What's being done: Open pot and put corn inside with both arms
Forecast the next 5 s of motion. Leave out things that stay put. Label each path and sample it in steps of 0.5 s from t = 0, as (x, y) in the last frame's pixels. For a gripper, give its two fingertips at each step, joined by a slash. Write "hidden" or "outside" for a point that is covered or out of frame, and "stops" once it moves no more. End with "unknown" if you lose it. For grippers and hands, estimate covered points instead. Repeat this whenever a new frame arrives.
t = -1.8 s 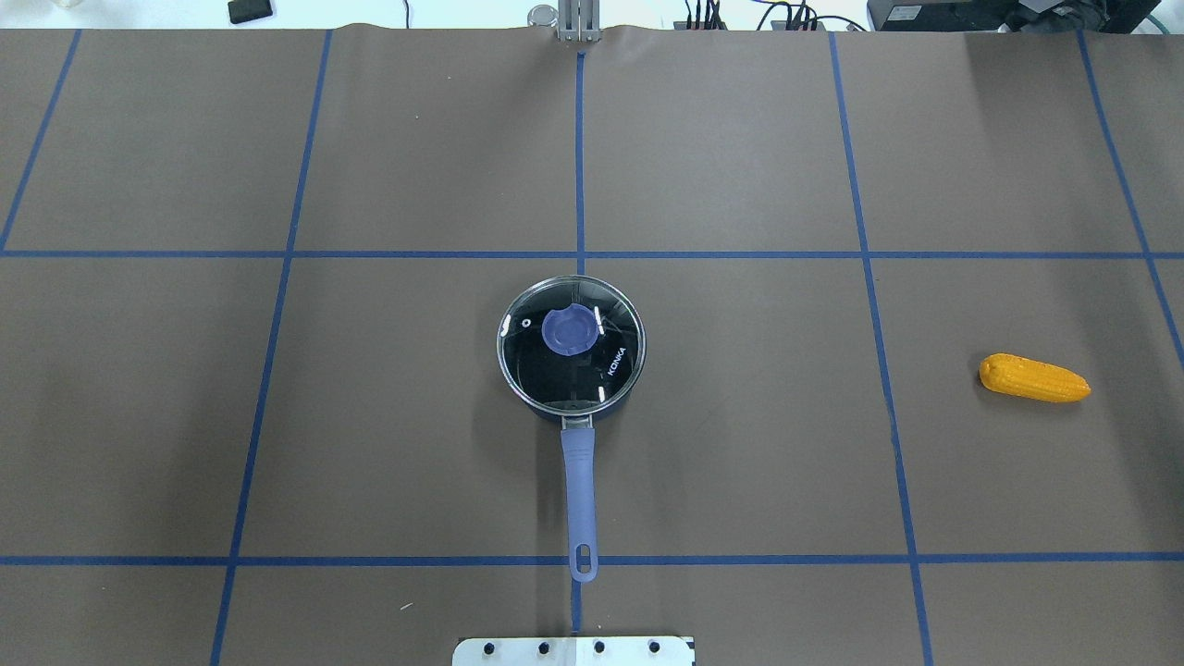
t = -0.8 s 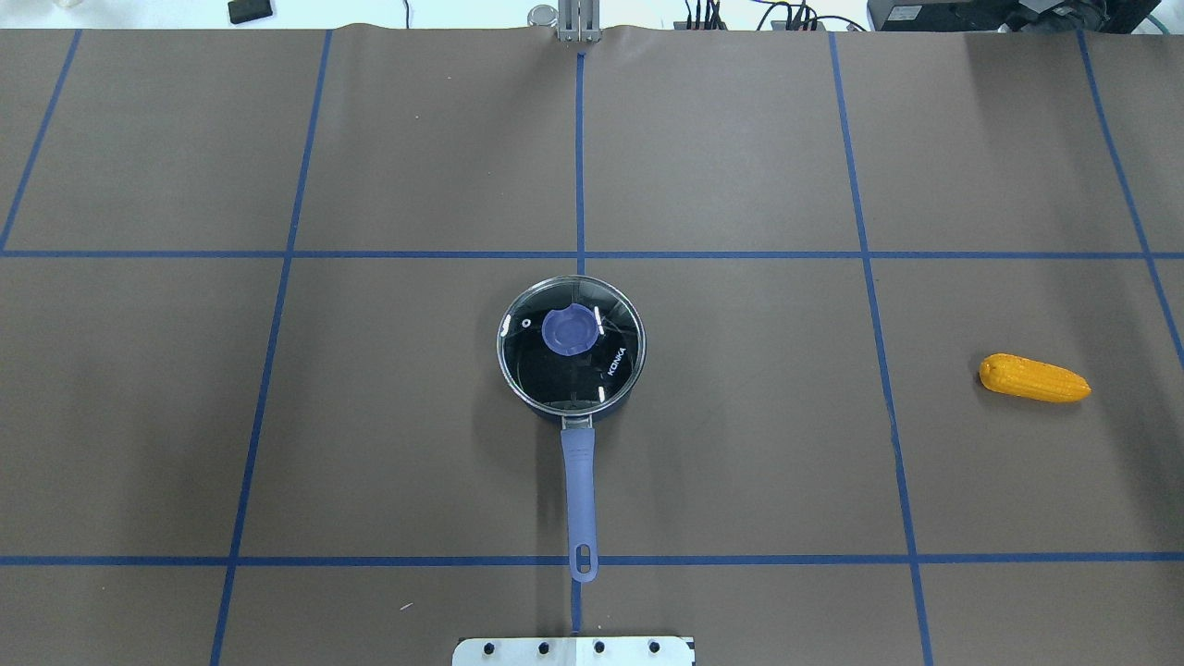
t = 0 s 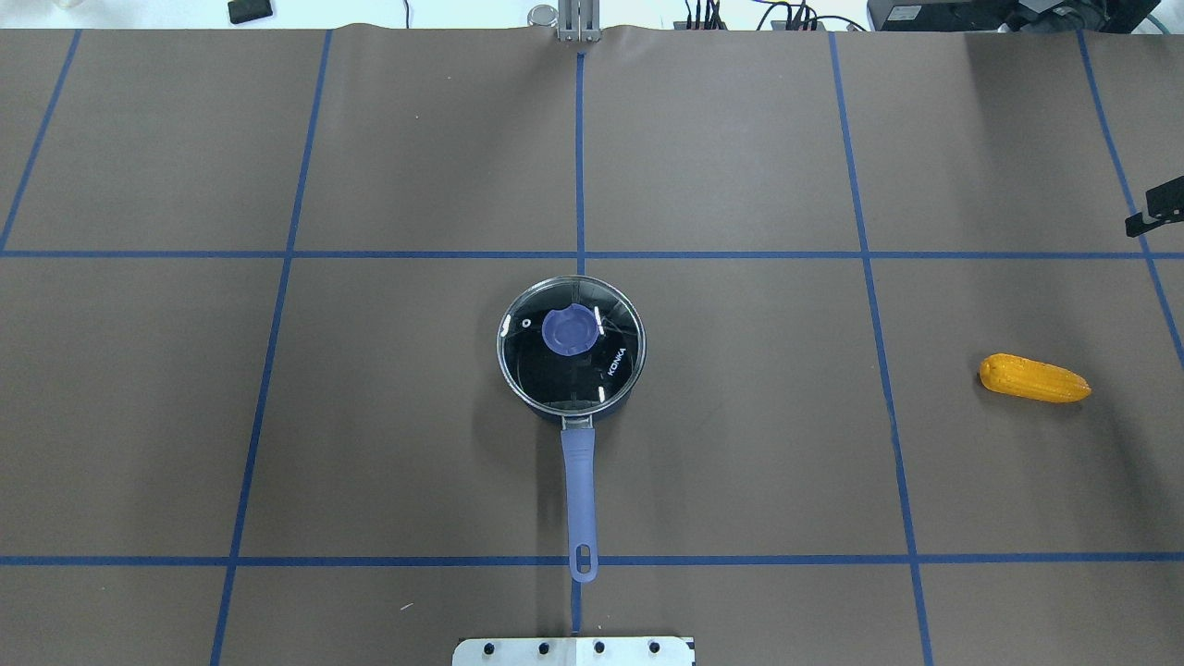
robot's left gripper: outside (59, 135)/(134, 138) (176, 153)/(254, 146) (278, 181)/(361, 167) (366, 215)/(450, 197) (442, 229)/(525, 209) (478, 248)/(560, 229) (492, 260)/(574, 241) stops
robot's right gripper: (1128, 231)/outside (1097, 283)/(1158, 279) (1065, 315)/(1118, 286) (1016, 353)/(1064, 317) (1006, 370)/(1054, 332) (1008, 381)/(1056, 342) (1005, 399)/(1051, 359) (1001, 407)/(1046, 367) (1004, 411)/(1045, 370) (1005, 407)/(1032, 379) (1013, 395)/(1032, 376)

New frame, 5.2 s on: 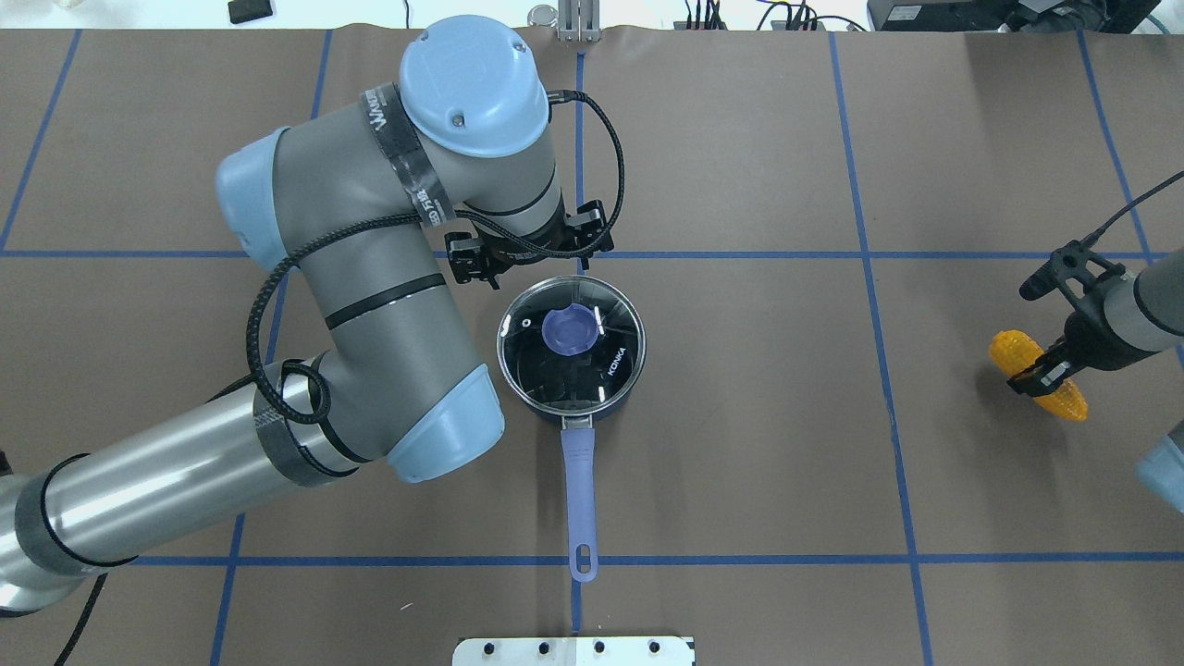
glass lid with blue knob: (572, 344) (572, 344) (572, 344) (572, 344) (572, 344) (576, 344) (563, 348) (473, 330) (386, 307) (299, 304) (239, 317)
yellow corn cob: (1038, 376) (1030, 328) (1031, 309) (1034, 303) (1036, 298) (1038, 296) (1029, 282) (966, 240) (862, 229) (770, 251) (703, 286)
robot's left gripper: (499, 277)/(579, 260) (517, 310)/(596, 297) (530, 335)/(607, 325) (532, 338)/(608, 329) (541, 337)/(609, 329) (551, 338)/(604, 331) (537, 337)/(592, 332) (441, 321)/(497, 321) (357, 292)/(412, 298) (259, 287)/(310, 297) (177, 290)/(224, 305)
robot's right gripper: (1014, 386)/(1033, 368) (1004, 337)/(1025, 321) (1005, 321)/(1026, 305) (1007, 313)/(1029, 298) (1010, 310)/(1031, 295) (1012, 307)/(1033, 293) (1003, 296)/(1026, 282) (934, 249)/(959, 237) (826, 235)/(856, 228) (732, 255)/(766, 250) (652, 287)/(687, 285)

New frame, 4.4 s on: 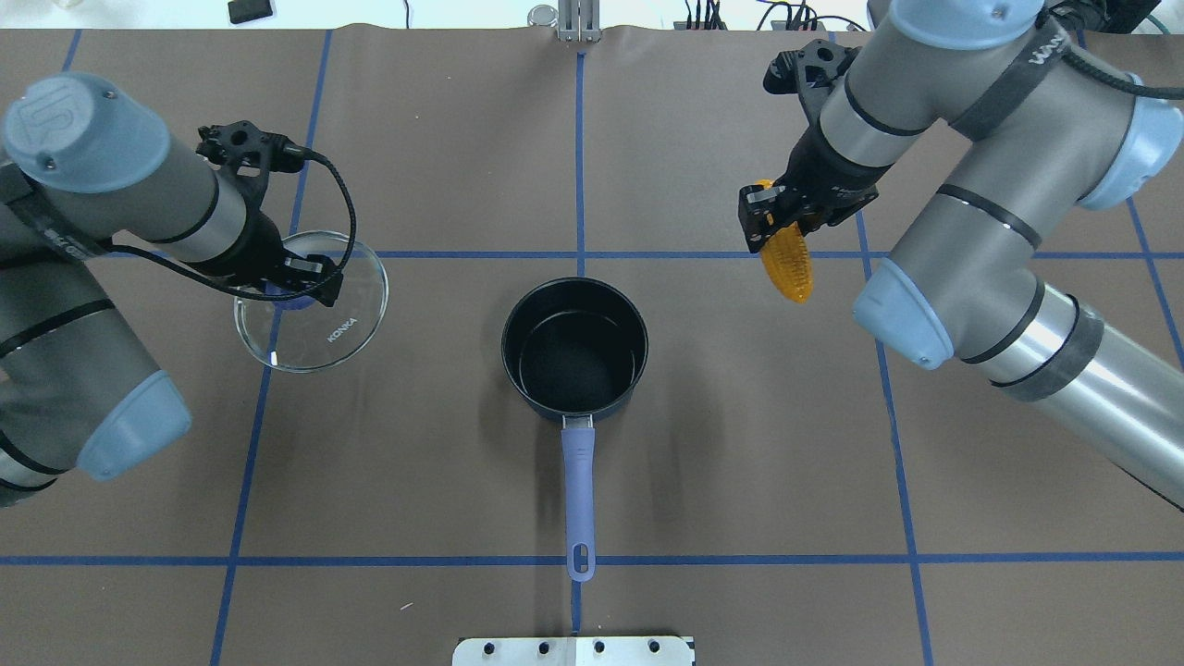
glass lid with blue knob: (311, 302) (250, 314) (190, 327) (156, 336) stops
yellow corn cob: (783, 244) (715, 279) (648, 314) (613, 333) (607, 335) (606, 338) (598, 333) (590, 341) (585, 364) (578, 358) (575, 355)
robot's left gripper: (279, 287)/(330, 296) (186, 289)/(234, 303) (149, 305)/(190, 320) (121, 322)/(161, 338) (116, 323)/(156, 339) (113, 321)/(159, 340) (93, 302)/(149, 322) (84, 292)/(139, 310) (83, 290)/(138, 308) (81, 288)/(136, 306) (65, 281)/(120, 298)
robot's right gripper: (750, 249)/(783, 244) (663, 280)/(699, 278) (613, 313)/(649, 312) (586, 318)/(622, 316) (583, 320)/(619, 318) (584, 324)/(619, 323) (577, 323)/(612, 321) (569, 330)/(603, 327) (565, 355)/(597, 351) (550, 338)/(612, 331) (594, 240)/(667, 235)

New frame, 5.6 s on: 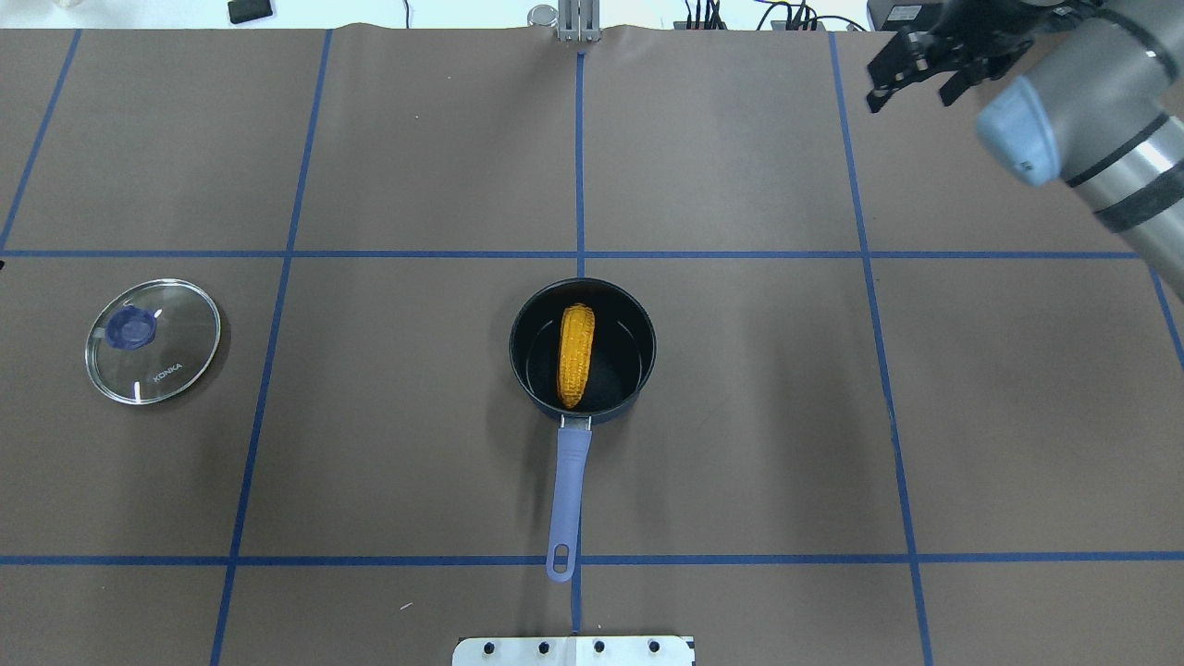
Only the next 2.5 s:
robot's right gripper: (873, 112)/(939, 105) (1051, 137)/(1114, 128) (1174, 185)/outside outside outside outside

